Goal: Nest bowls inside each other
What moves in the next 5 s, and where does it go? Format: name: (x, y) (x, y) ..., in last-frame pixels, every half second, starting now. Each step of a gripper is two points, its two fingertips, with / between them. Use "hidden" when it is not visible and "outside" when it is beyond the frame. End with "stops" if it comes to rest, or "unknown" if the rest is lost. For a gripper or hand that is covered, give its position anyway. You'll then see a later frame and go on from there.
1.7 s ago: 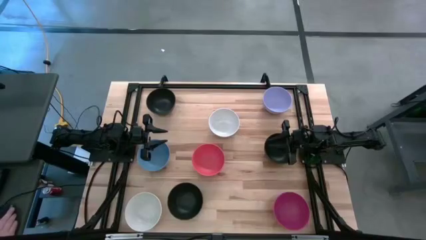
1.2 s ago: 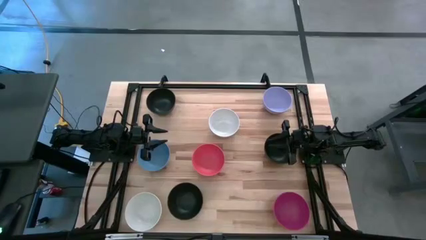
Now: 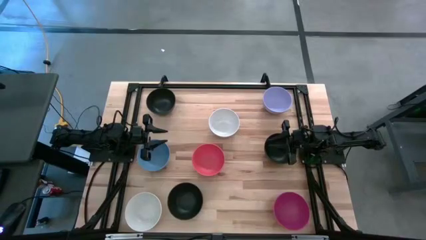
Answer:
robot's right gripper: (268, 145)/(267, 141) (268, 145)/(267, 141) (268, 145)/(267, 141) (268, 145)/(267, 141) (279, 126)/(278, 121) (295, 95)/(297, 94) (304, 88)/(308, 86) (298, 86)/(302, 85) (282, 84)/(284, 81) (278, 84)/(280, 81) (284, 87)/(286, 85)

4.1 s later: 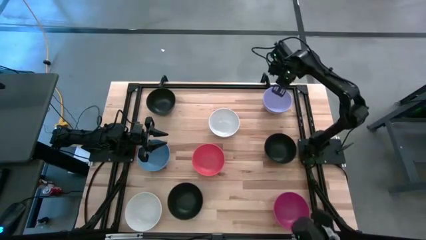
robot's right gripper: (281, 82)/(283, 79) (279, 84)/(280, 81) (284, 87)/(286, 85) (283, 89)/(286, 87) (281, 90)/(283, 88) (281, 88)/(283, 86) (280, 92)/(282, 90) (280, 92)/(283, 90) (278, 92)/(281, 90) (279, 90)/(281, 88) (279, 88)/(279, 88)

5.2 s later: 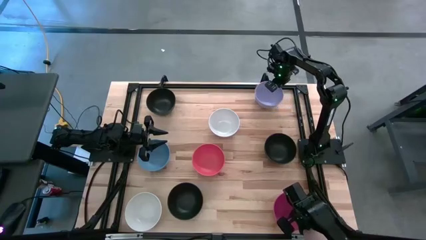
robot's right gripper: (279, 87)/(279, 87) (276, 89)/(276, 89) (277, 87)/(277, 87) (276, 88)/(276, 88) (273, 90)/(273, 90) stops

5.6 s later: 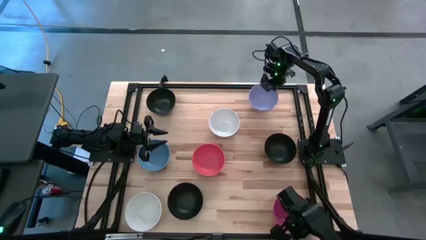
lavender bowl: (264, 98) (253, 106) (243, 114) (231, 127) (217, 140) (211, 149) (211, 155) (215, 160) stops
robot's right gripper: (273, 91)/(273, 91) (264, 88)/(264, 88) (250, 101)/(250, 101) (237, 117)/(237, 117) (225, 127)/(225, 127) (217, 141)/(217, 141) (216, 145)/(216, 145) (222, 147)/(222, 147) (224, 146)/(224, 146) (222, 146)/(223, 145) (216, 142)/(218, 138)

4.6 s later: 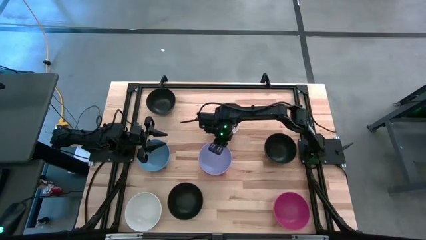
white bowl: (224, 123) (224, 123) (224, 123) (224, 123) (225, 122) (225, 122) (222, 122) (218, 130) (214, 146) (214, 153) (214, 156)
robot's right gripper: (222, 146)/(223, 144) (217, 135)/(219, 131) (229, 109)/(232, 106) (232, 113)/(234, 110) (233, 112)/(233, 112) (235, 112)/(235, 112) (231, 106)/(231, 106) (225, 119)/(225, 119) (222, 132)/(222, 132) (221, 139)/(221, 139) (220, 142)/(220, 142)

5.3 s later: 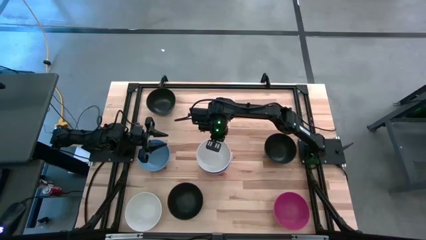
robot's left gripper: (168, 136)/(167, 144) (168, 136)/(167, 144) (168, 136)/(167, 143) (164, 112)/(168, 118) (152, 96)/(159, 100) (165, 88)/(171, 90) (158, 86)/(163, 91) (153, 89)/(157, 94) stops
robot's right gripper: (219, 141)/(219, 141) (218, 142)/(218, 142) (215, 140)/(216, 135) (205, 113)/(205, 107) (202, 93)/(201, 86) (202, 81)/(203, 75) (208, 89)/(209, 83) (214, 104)/(212, 99) (221, 109)/(217, 103) (226, 120)/(221, 115) (227, 125)/(222, 120)

